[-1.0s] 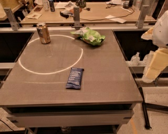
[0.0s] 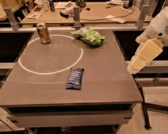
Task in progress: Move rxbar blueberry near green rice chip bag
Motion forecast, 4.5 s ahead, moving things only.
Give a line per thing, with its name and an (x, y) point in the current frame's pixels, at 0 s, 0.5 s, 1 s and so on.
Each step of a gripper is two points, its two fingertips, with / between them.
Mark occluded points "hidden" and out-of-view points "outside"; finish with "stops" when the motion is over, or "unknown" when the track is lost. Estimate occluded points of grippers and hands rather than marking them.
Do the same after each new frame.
robot gripper with yellow fingers: (132, 71)/(137, 40) (111, 69)/(131, 40) (99, 72)/(126, 44) (91, 79)/(121, 50) (83, 86)/(116, 57) (82, 91)/(116, 63) (79, 89)/(116, 65) (74, 86)/(115, 67) (66, 82)/(113, 74) (62, 78)/(107, 74)

